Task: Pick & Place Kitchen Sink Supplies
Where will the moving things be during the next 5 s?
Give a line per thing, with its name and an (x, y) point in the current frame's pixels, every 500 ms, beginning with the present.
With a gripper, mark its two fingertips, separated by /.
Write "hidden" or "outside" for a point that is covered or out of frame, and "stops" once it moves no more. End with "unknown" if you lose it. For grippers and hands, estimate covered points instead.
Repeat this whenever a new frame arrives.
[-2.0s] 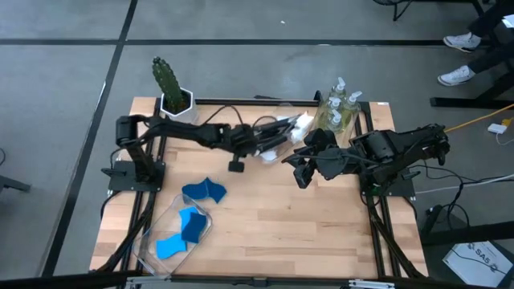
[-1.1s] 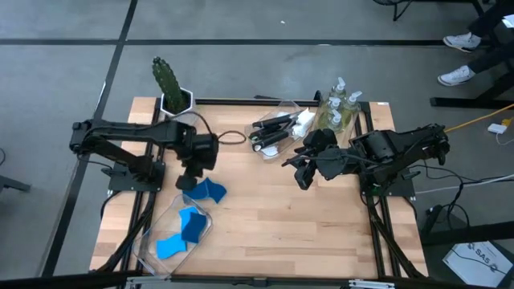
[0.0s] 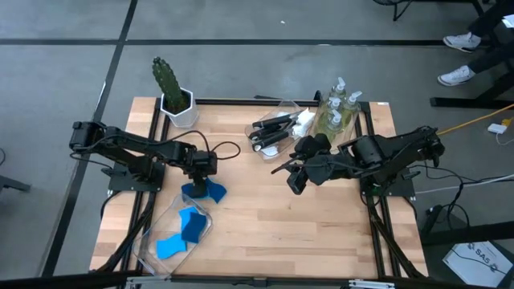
dark blue sponge: (195, 190) (190, 194) (199, 192) (199, 200) (175, 224) (180, 224) (187, 222) stops
dark blue sponge: (213, 189) (208, 195) stops
robot's left gripper: (208, 178)/(208, 186) (203, 189)/(203, 190) (215, 185)/(215, 185) (223, 185)/(223, 185) (189, 221)/(189, 221) (185, 214)/(184, 219) (196, 198)/(194, 206) (211, 180)/(208, 188) (214, 190)/(210, 196) stops
robot's right gripper: (283, 165)/(290, 156) (283, 165)/(290, 156) (283, 165)/(290, 156) (283, 165)/(290, 155) (283, 164)/(290, 154) (283, 162)/(290, 152) (283, 162)/(290, 152) (283, 162)/(290, 153) (286, 160)/(294, 151) (296, 158)/(304, 149) (295, 158)/(304, 149)

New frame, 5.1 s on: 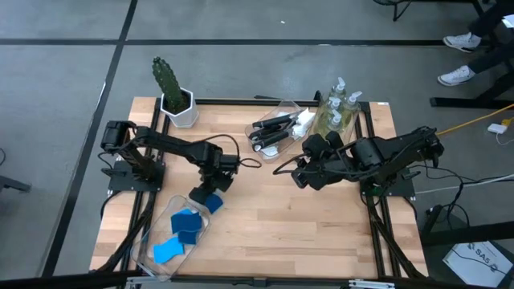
dark blue sponge: (209, 200) (209, 200) (209, 200) (209, 200) (209, 200) (216, 197) (229, 193) (189, 217) (166, 232) stops
robot's left gripper: (215, 193)/(212, 196) (218, 190)/(217, 194) (211, 189)/(211, 195) (202, 184)/(207, 194) (200, 191)/(205, 198) (206, 195)/(206, 195) (220, 187)/(220, 187) (176, 210)/(176, 210) (156, 220)/(156, 222) (160, 218)/(161, 224) (181, 214)/(181, 216)

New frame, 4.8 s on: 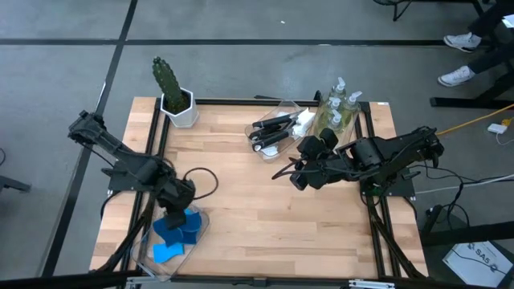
dark blue sponge: (186, 222) (186, 222) (208, 190) (222, 171) stops
dark blue sponge: (168, 230) (168, 230) (192, 197) (207, 175) stops
clear plastic sponge bin: (170, 238) (170, 238) (196, 202) (211, 180) stops
light blue sponge: (169, 250) (169, 250) (189, 215) (202, 193) stops
dark blue sponge: (190, 230) (190, 230) (211, 199) (224, 179) stops
light blue sponge: (186, 222) (186, 222) (207, 192) (221, 173) stops
robot's left gripper: (176, 211)/(177, 217) (191, 210)/(191, 210) (217, 173)/(217, 173) (233, 148)/(233, 148) (241, 123)/(241, 123) (246, 112)/(246, 112) (251, 111)/(252, 112) (255, 122)/(255, 122) (264, 141)/(264, 141) (252, 148)/(252, 148) (220, 145)/(220, 145)
robot's right gripper: (290, 157)/(297, 148) (290, 158)/(297, 147) (290, 161)/(297, 150) (291, 174)/(296, 163) (311, 166)/(314, 154) (319, 169)/(318, 158) (337, 170)/(334, 158) (340, 180)/(336, 168) (336, 193)/(331, 182) (333, 195)/(329, 183) (330, 194)/(326, 183)

